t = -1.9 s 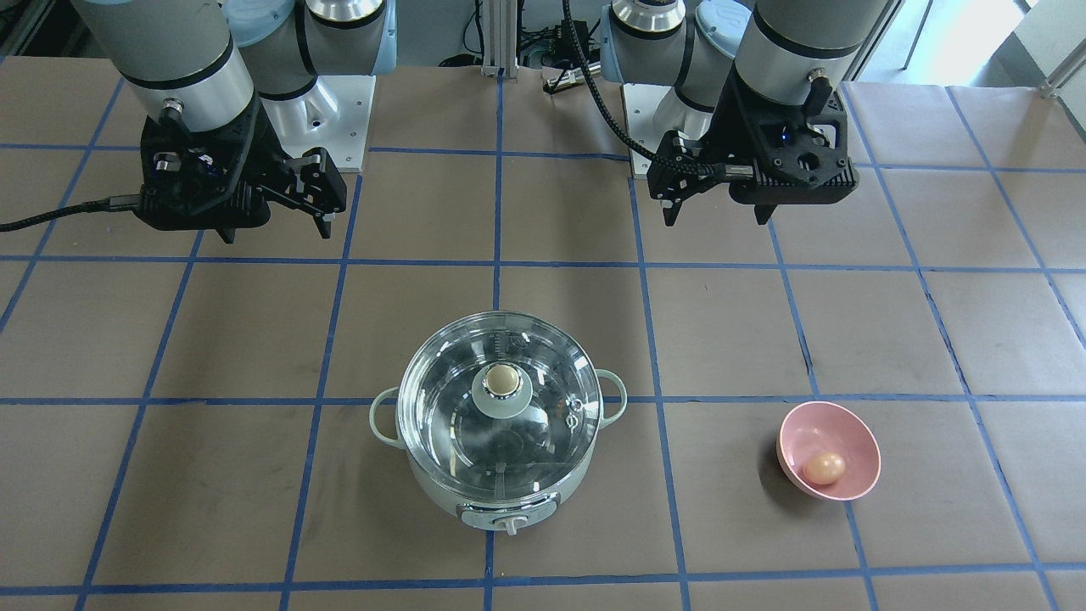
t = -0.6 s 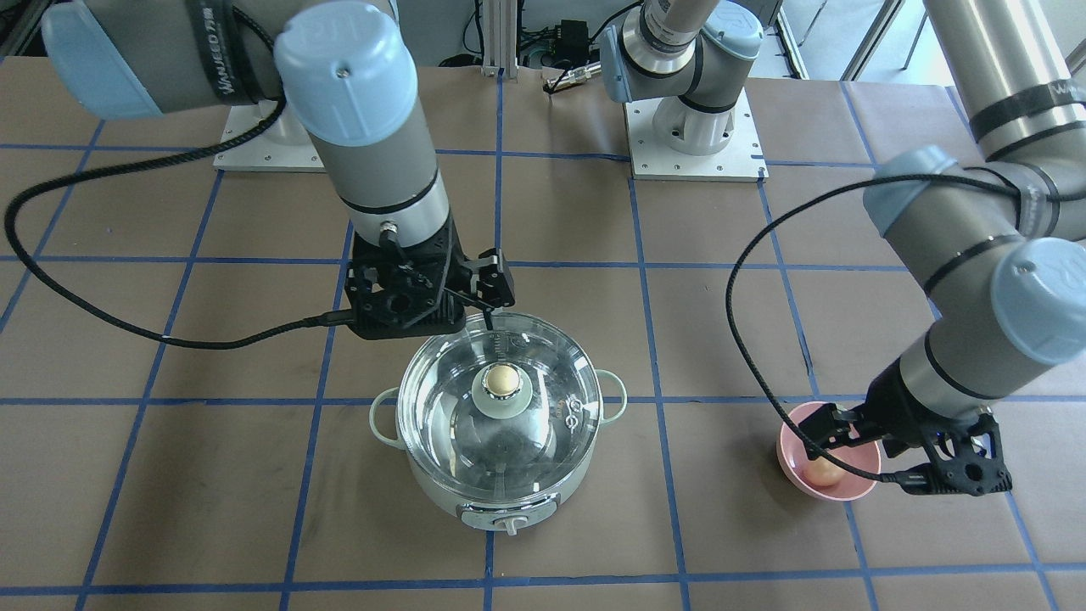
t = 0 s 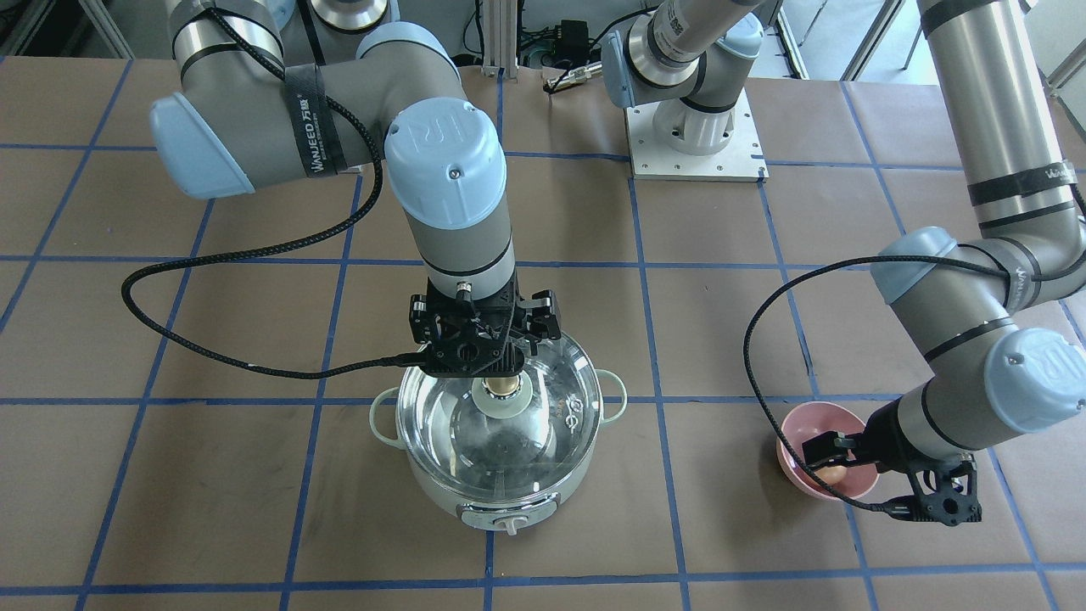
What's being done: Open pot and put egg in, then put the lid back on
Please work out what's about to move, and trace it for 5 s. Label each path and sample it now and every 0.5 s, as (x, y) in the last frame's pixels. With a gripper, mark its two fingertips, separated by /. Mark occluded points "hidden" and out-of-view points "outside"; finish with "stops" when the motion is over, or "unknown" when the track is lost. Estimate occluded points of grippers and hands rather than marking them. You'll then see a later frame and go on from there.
glass pot lid with knob: (501, 402) (501, 402) (501, 402) (501, 402) (485, 395) (429, 368) (372, 342) (312, 320) (253, 300) stops
robot's left gripper: (873, 466)/(809, 465) (854, 456)/(793, 455) (854, 453)/(793, 452) (851, 453)/(793, 452) (849, 454)/(791, 453) (844, 455)/(791, 454) (831, 456)/(797, 455) (822, 456)/(803, 455) (836, 456)/(793, 455) (843, 463)/(792, 460) (841, 465)/(791, 463)
robot's right gripper: (530, 348)/(455, 349) (539, 368)/(466, 367) (539, 374)/(470, 374) (528, 374)/(481, 375) (522, 367)/(484, 368) (505, 345)/(465, 348) (413, 305)/(370, 308) (300, 273)/(255, 277) (276, 262)/(230, 267) stops

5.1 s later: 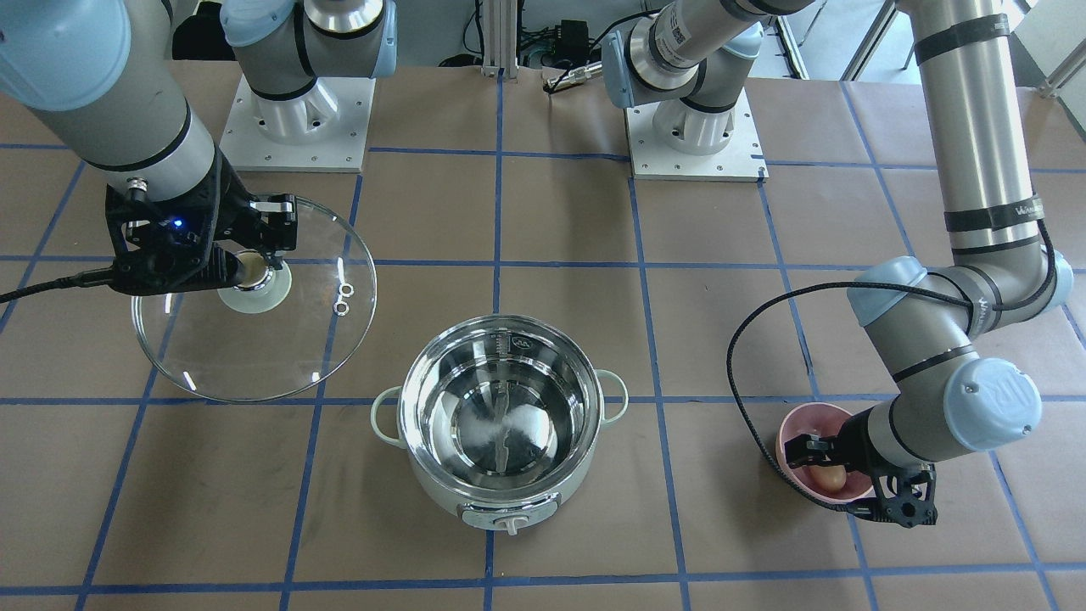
brown egg: (828, 474) (828, 473) (832, 466) (837, 458) (811, 436) (658, 414) (565, 412) (499, 417) (501, 428) (504, 419) (506, 409)
robot's left gripper: (840, 466)/(790, 463) (835, 466)/(790, 463) (826, 466)/(797, 464) (844, 457)/(813, 456) (814, 426)/(781, 427) (652, 394)/(617, 397) (530, 392)/(495, 395) (510, 398)/(477, 400) (511, 401)/(479, 404) (519, 399)/(472, 404) (525, 391)/(462, 397)

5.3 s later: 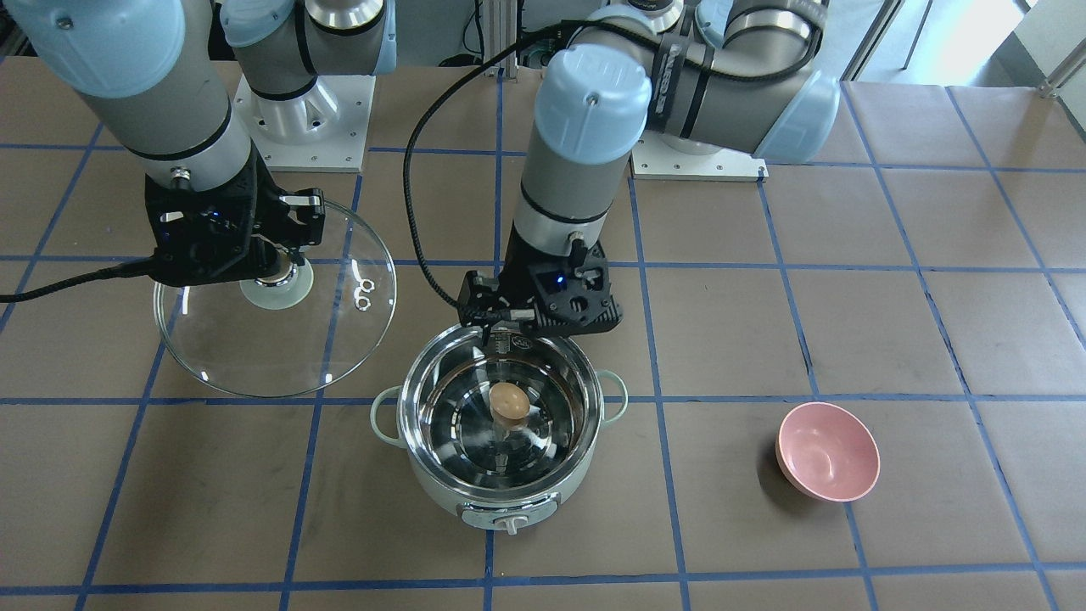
glass pot lid with knob: (275, 297) (358, 330) (427, 360) (455, 379) (484, 398) (492, 401) (493, 400) (493, 394) (491, 386) stops
robot's left gripper: (558, 333)/(484, 341) (675, 199)/(600, 209) (765, 193)/(685, 192) (776, 197)/(696, 187) (782, 195)/(701, 185) (799, 159)/(716, 151) (833, 156)/(745, 154) (843, 139)/(754, 140) (841, 136)/(752, 137) (818, 152)/(731, 148) (812, 177)/(725, 170)
robot's right gripper: (299, 259)/(254, 264) (381, 285)/(338, 292) (456, 320)/(415, 328) (498, 346)/(459, 354) (504, 364)/(465, 372) (505, 371)/(467, 379) (511, 370)/(473, 379) (511, 354)/(473, 362) (510, 344)/(472, 351) stops

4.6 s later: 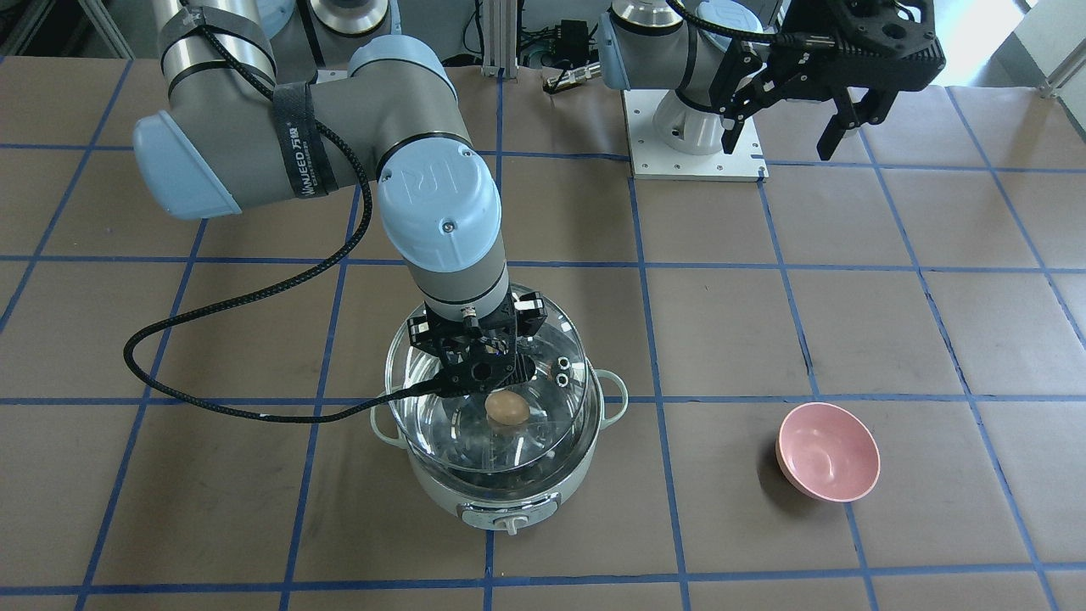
glass pot lid with knob: (489, 378) (489, 384) (489, 389) (490, 393) (492, 398) (495, 402) (498, 403) stops
robot's left gripper: (816, 158)/(729, 153) (809, 184)/(724, 177) (801, 205)/(718, 198) (797, 210)/(714, 203) (810, 211)/(728, 205) stops
robot's right gripper: (506, 344)/(468, 351) (504, 349)/(466, 356) (506, 351)/(467, 359) (511, 358)/(472, 366) (513, 361)/(472, 369) (516, 366)/(474, 375) (514, 369)/(475, 378) (523, 372)/(483, 380) (529, 369)/(488, 377) (522, 345)/(462, 359) (427, 293)/(341, 312)

